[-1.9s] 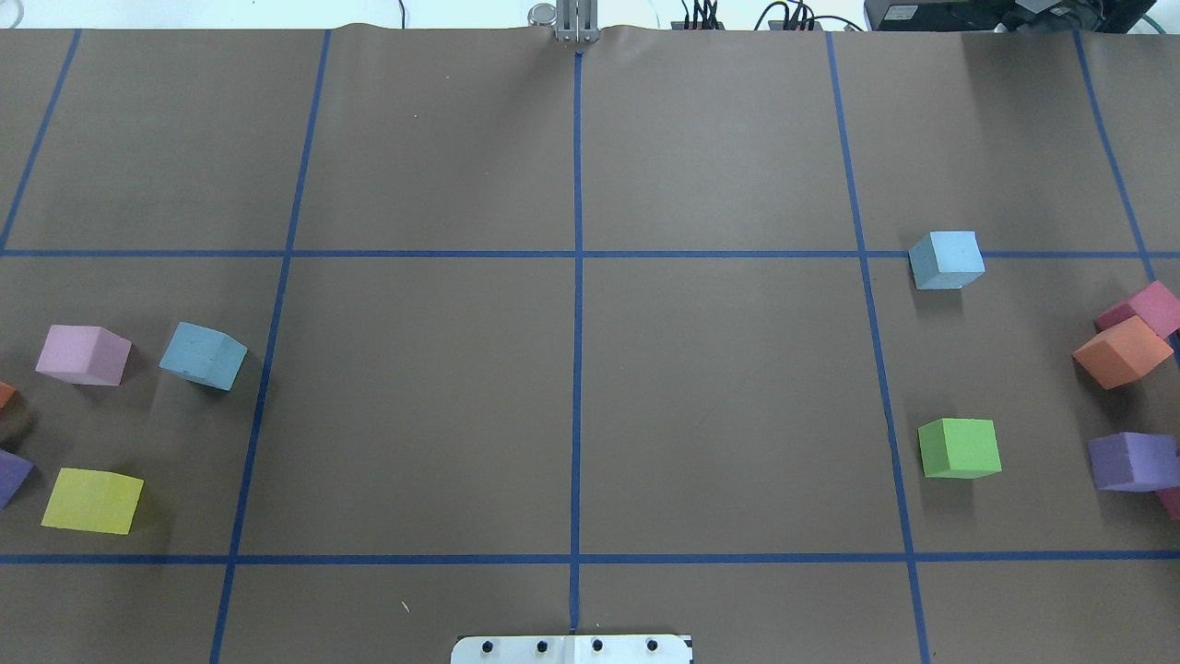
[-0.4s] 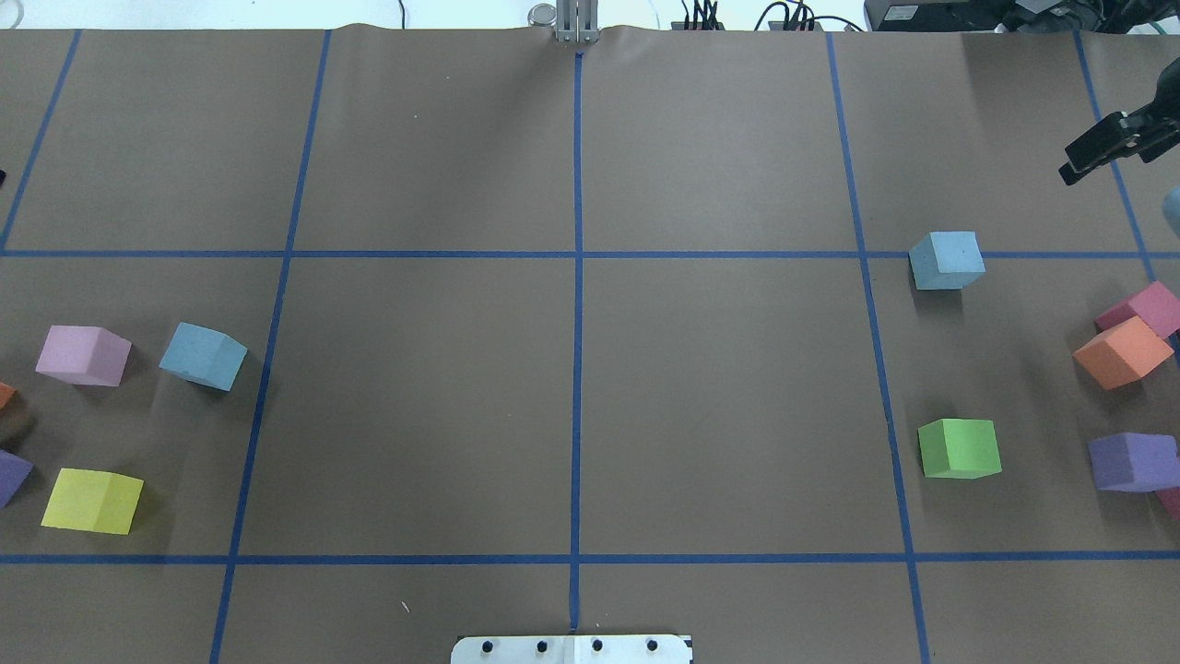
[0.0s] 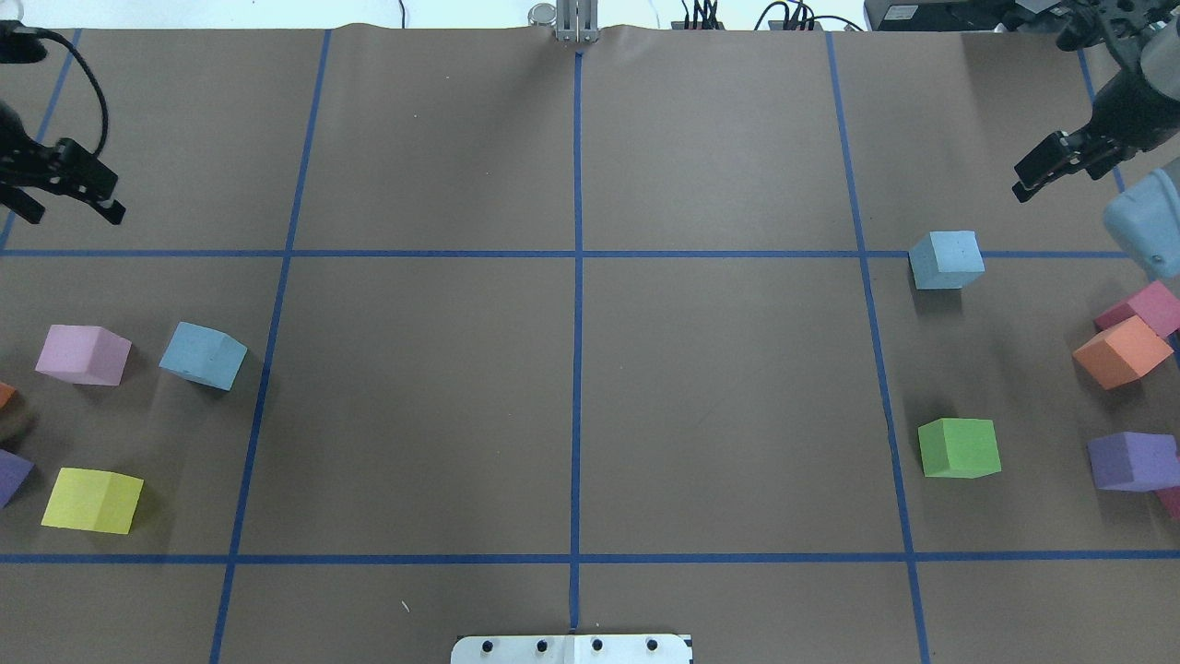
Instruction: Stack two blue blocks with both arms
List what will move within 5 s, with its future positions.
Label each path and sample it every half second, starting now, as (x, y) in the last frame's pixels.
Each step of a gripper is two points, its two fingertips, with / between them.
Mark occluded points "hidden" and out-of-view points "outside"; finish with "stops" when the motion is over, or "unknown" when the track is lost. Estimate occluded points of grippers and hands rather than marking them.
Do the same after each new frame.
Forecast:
light blue block: (946, 260) (946, 260) (946, 260) (946, 260) (946, 260) (946, 260) (930, 253) (903, 233) (851, 227) (795, 239) (647, 273)
robot's left gripper: (58, 223)/(132, 225) (171, 265)/(240, 275) (175, 273)/(241, 284) (166, 279)/(231, 291) (165, 281)/(230, 293) (162, 282)/(227, 293) (156, 294)/(221, 307) (169, 312)/(231, 329) (177, 323)/(239, 339) (178, 343)/(236, 358) (193, 348)/(231, 356)
robot's right gripper: (1015, 198)/(1082, 177) (975, 214)/(1038, 197) (950, 226)/(1009, 215) (926, 237)/(986, 229) (924, 248)/(984, 238) (922, 258)/(972, 249) (908, 248)/(946, 241) (865, 219)/(905, 214) (817, 222)/(859, 220) (734, 236)/(777, 238) (631, 258)/(674, 265)

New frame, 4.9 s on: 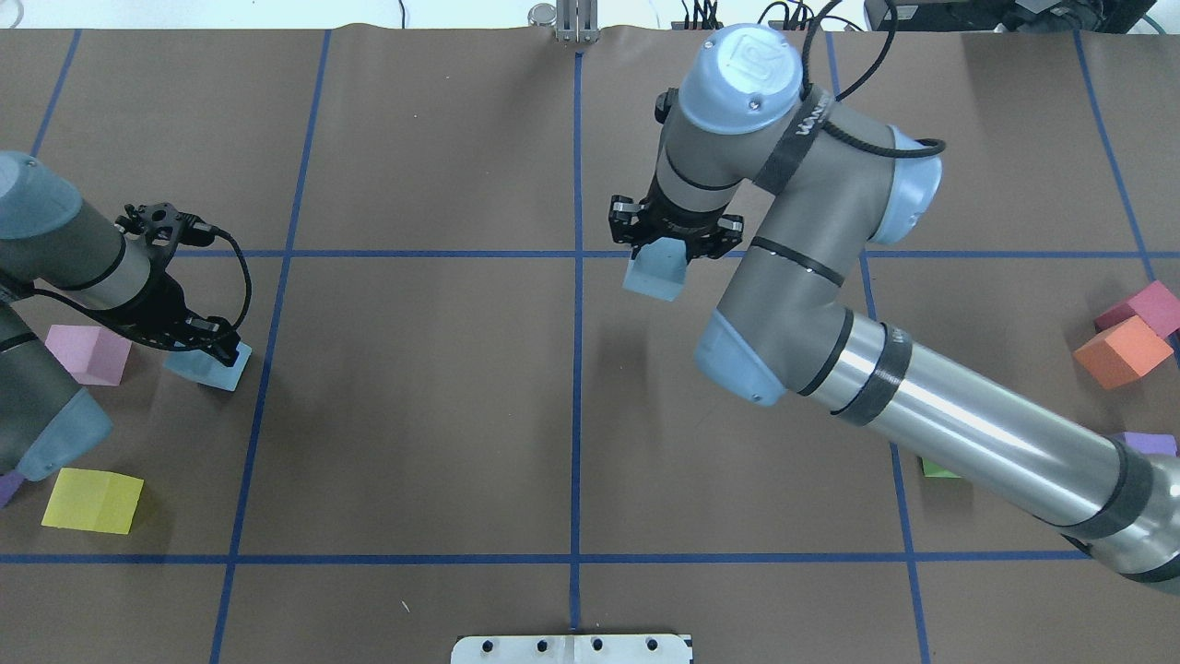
light blue block: (656, 267) (592, 306) (580, 322) stops
light blue block: (208, 358) (227, 327) (259, 298) (298, 273) (359, 268) (442, 280) (525, 293) (575, 302) (581, 304) stops
robot's left gripper: (192, 349)/(231, 357) (209, 320)/(251, 325) (242, 289)/(288, 288) (275, 271)/(321, 266) (340, 261)/(386, 255) (451, 268)/(497, 264) (524, 285)/(569, 280) (554, 299)/(598, 294) (550, 296)/(605, 290) (480, 279)/(556, 269) (382, 227)/(466, 216)
robot's right gripper: (645, 252)/(688, 259) (574, 289)/(617, 297) (560, 312)/(603, 316) (556, 317)/(608, 318) (547, 277)/(617, 281) (648, 192)/(718, 194) (740, 168)/(807, 166) (787, 160)/(854, 158) (797, 158)/(863, 157) (841, 143)/(908, 144) (931, 129)/(1000, 133)

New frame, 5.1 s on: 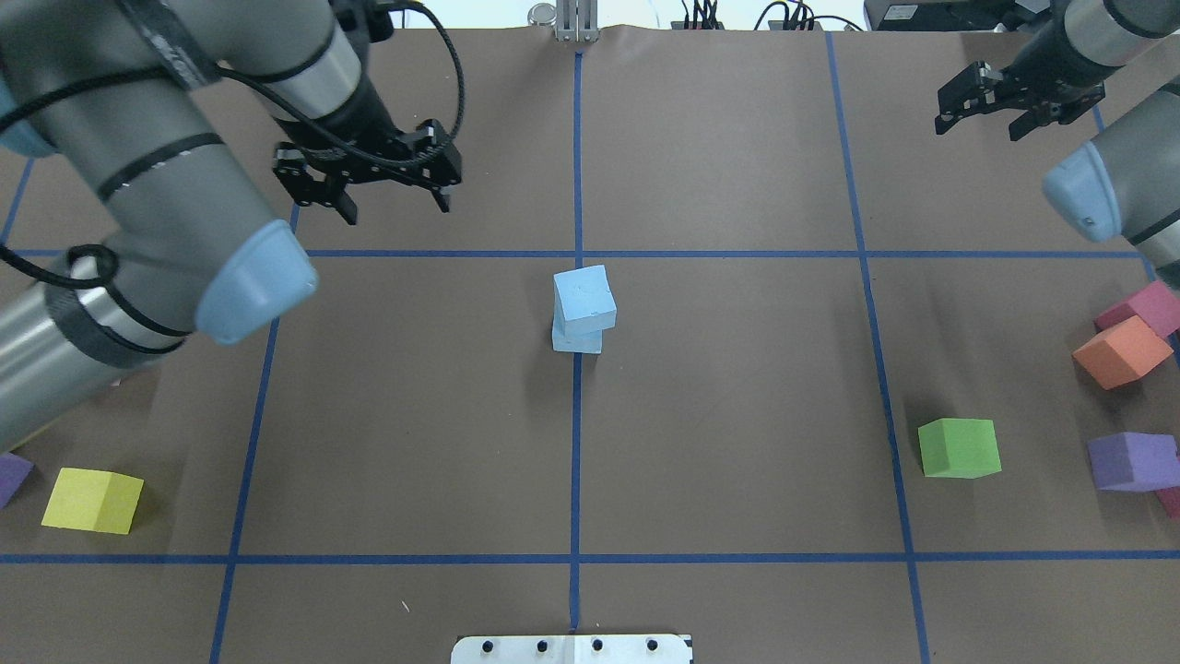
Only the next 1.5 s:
robot's left gripper: (359, 217)/(443, 206) (110, 139)/(198, 140) outside outside
robot's right gripper: (941, 129)/(1010, 134) (1066, 168)/(1138, 178) outside outside

